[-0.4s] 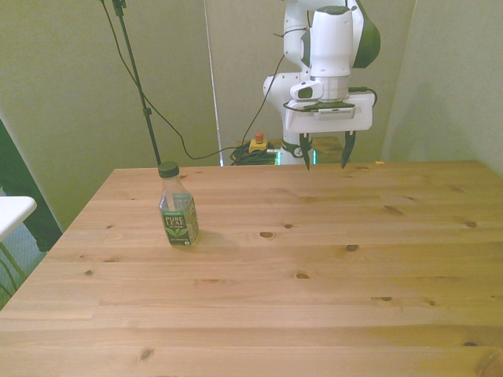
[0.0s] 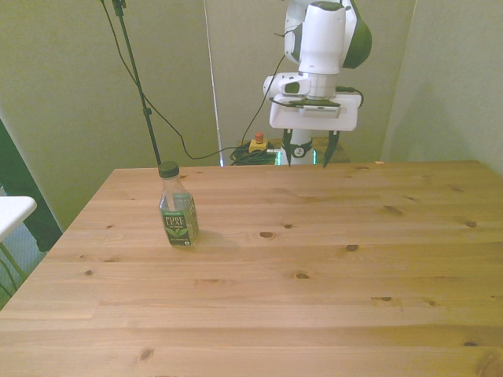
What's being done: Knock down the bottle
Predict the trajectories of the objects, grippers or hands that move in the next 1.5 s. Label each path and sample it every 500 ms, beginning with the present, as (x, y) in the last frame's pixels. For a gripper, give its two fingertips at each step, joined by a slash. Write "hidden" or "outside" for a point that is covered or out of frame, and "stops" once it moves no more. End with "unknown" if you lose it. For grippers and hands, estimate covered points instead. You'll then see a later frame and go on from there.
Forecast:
robot gripper: (289, 167)/(324, 168) (237, 163)/(272, 167) (189, 163)/(224, 170) (174, 165)/(194, 169)

